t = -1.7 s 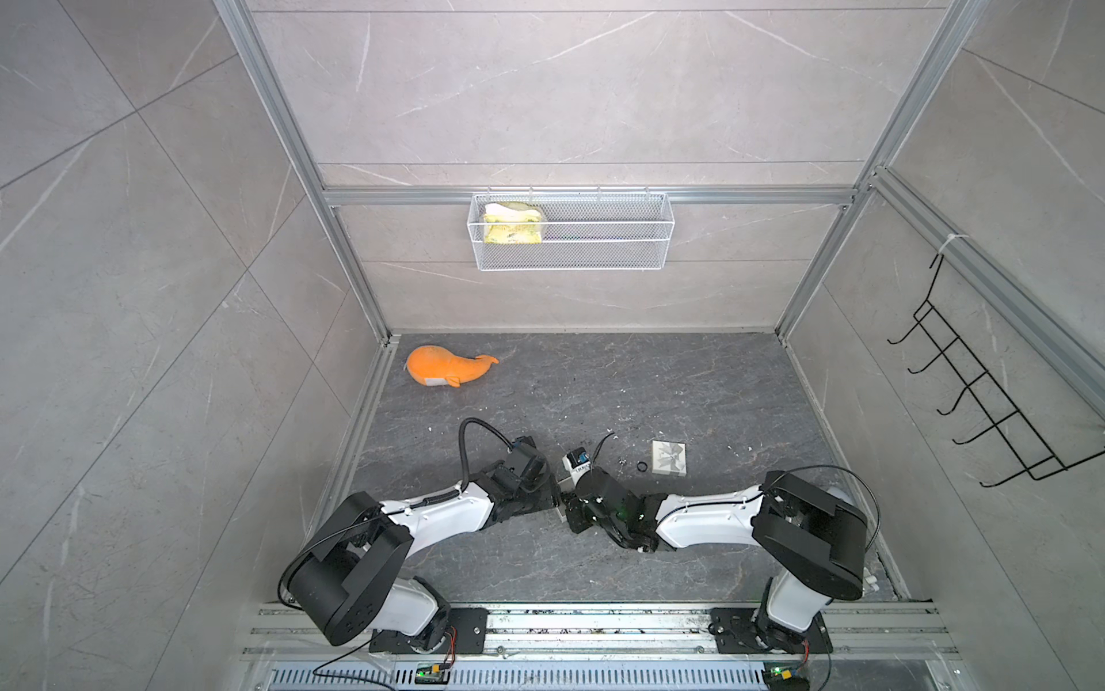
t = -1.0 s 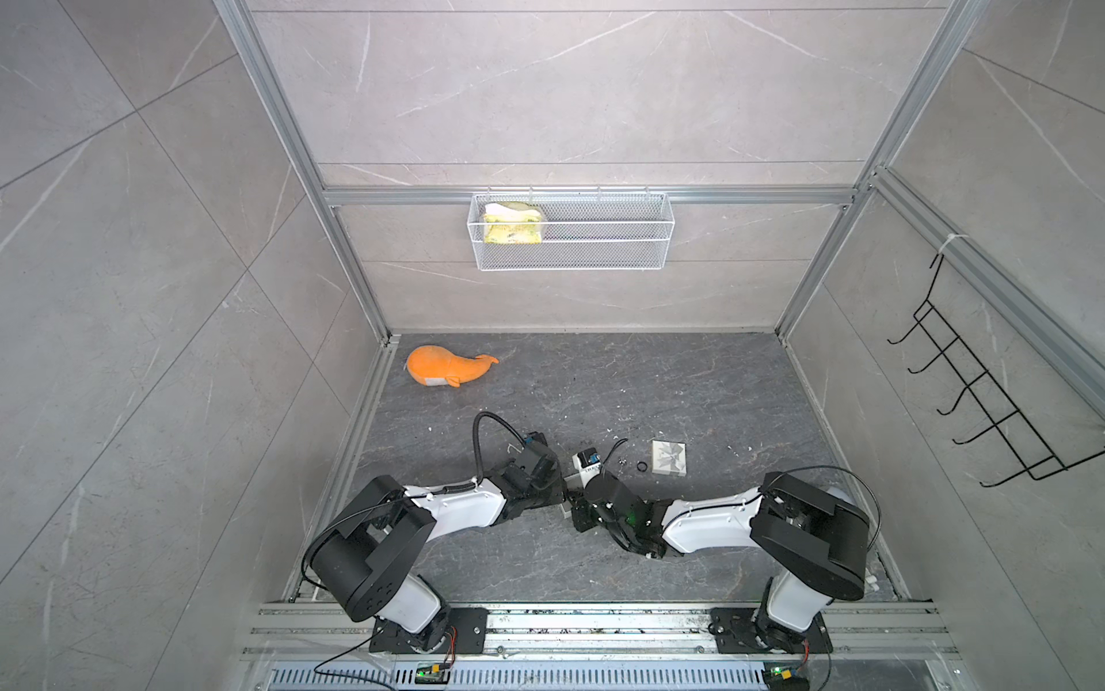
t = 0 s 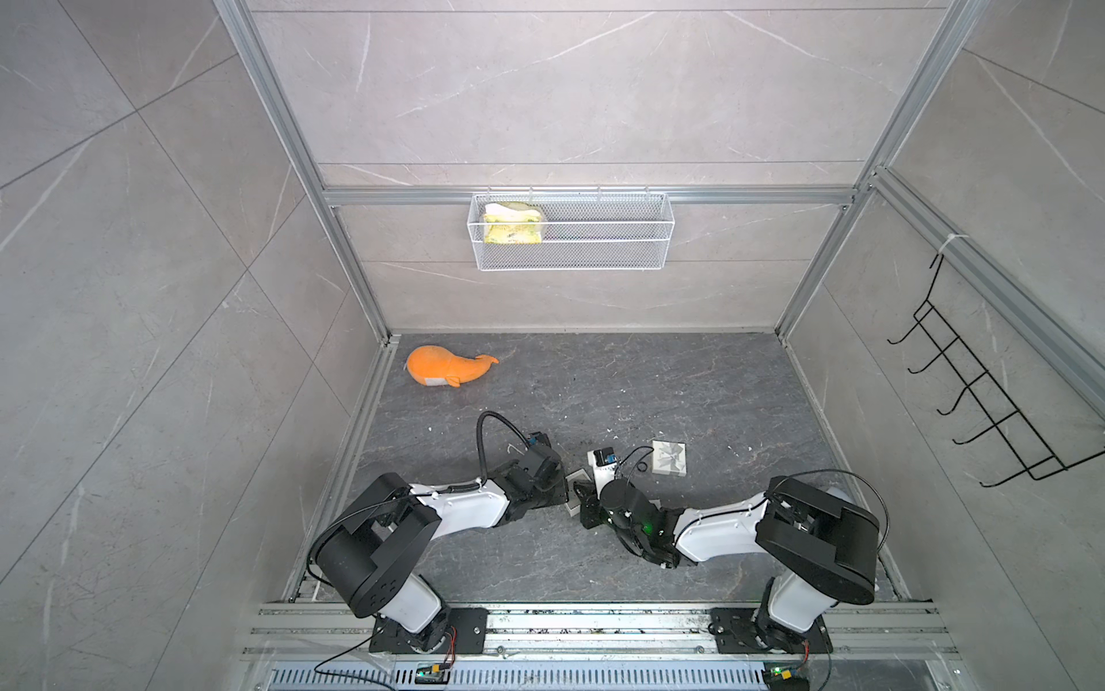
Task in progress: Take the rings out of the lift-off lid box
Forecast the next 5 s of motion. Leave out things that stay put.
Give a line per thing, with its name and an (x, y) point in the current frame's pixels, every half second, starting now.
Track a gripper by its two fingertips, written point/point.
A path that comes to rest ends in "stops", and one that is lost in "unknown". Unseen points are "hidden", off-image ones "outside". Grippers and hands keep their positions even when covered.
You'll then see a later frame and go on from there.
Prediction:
robot's left gripper: (554, 491)/(565, 489) (541, 494)/(563, 492) (509, 507)/(548, 505) (502, 501)/(546, 498) (492, 496)/(537, 491) (488, 493)/(533, 486) (486, 495)/(531, 488) (485, 497)/(531, 491) (485, 499)/(531, 493) stops
robot's right gripper: (575, 487)/(577, 486) (589, 465)/(592, 465) (605, 477)/(608, 476) (601, 478)/(614, 477) (605, 461)/(647, 458) (630, 462)/(673, 461) (644, 460)/(685, 462) (647, 455)/(688, 458) stops

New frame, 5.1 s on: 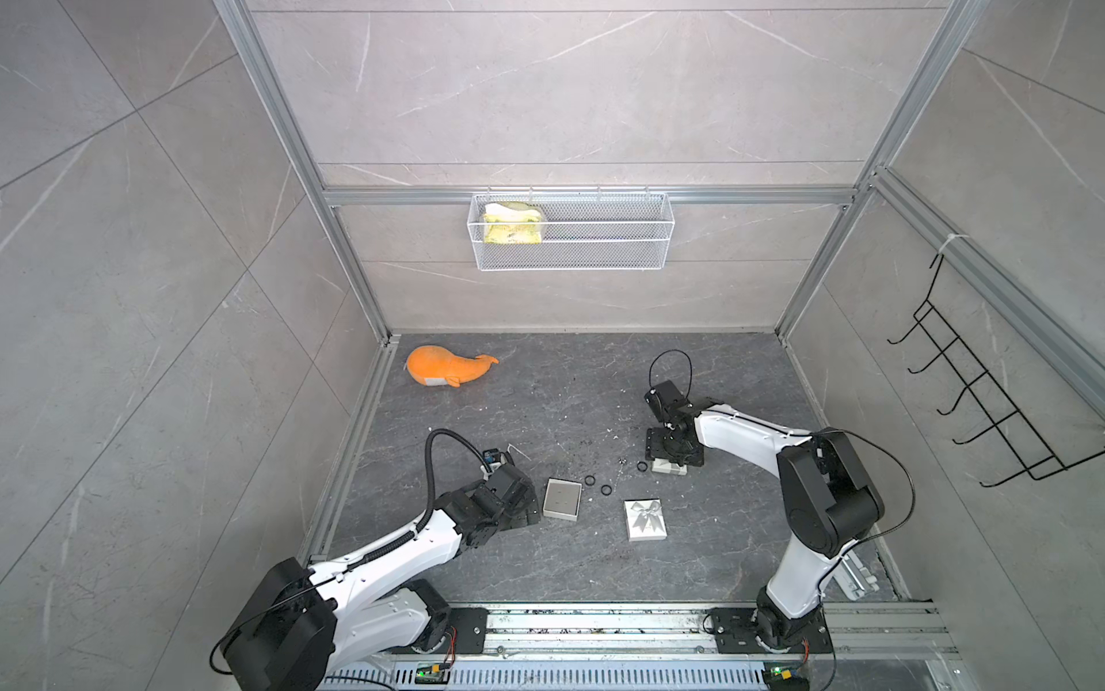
silver box lid with bow: (668, 458) (663, 454) (632, 473) (622, 479) (622, 479) (622, 479) (610, 482) (585, 484) (574, 492) stops
robot's left gripper: (488, 510)/(532, 502) (504, 510)/(544, 495) (513, 507)/(546, 488) (528, 495)/(556, 475) (540, 501)/(565, 481) (548, 503)/(573, 483) (524, 486)/(549, 467) (479, 504)/(518, 488) (466, 509)/(507, 494) stops
robot's right gripper: (653, 454)/(685, 457) (647, 448)/(679, 452) (613, 469)/(645, 469) (601, 475)/(633, 474) (603, 473)/(635, 473) (604, 471)/(636, 472) (595, 482)/(627, 479) (567, 482)/(598, 473) (559, 492)/(589, 480) (554, 497)/(584, 485) (553, 499)/(582, 487)

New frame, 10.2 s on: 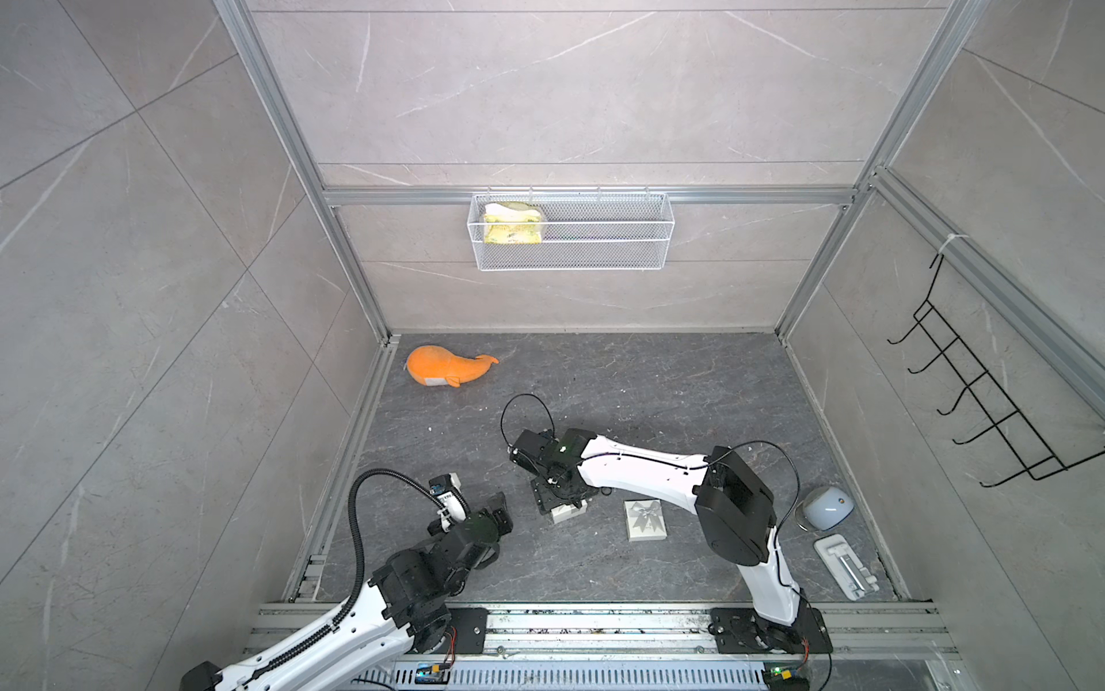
robot's left gripper: (460, 512)/(502, 496) (460, 512)/(502, 496) (459, 513)/(501, 498) (458, 515)/(501, 499) (458, 515)/(501, 500) (460, 514)/(505, 502) (455, 478)/(502, 464) (437, 464)/(483, 445) (412, 454)/(458, 441) (412, 446)/(455, 437) (414, 444)/(455, 437)
robot's right gripper: (547, 501)/(579, 489) (548, 500)/(584, 485) (557, 487)/(581, 479) (561, 503)/(578, 497) (560, 507)/(578, 501) (568, 465)/(612, 450) (667, 442)/(715, 437) (700, 444)/(748, 446) (699, 437)/(745, 439) (708, 423)/(753, 427) (700, 423)/(743, 425)

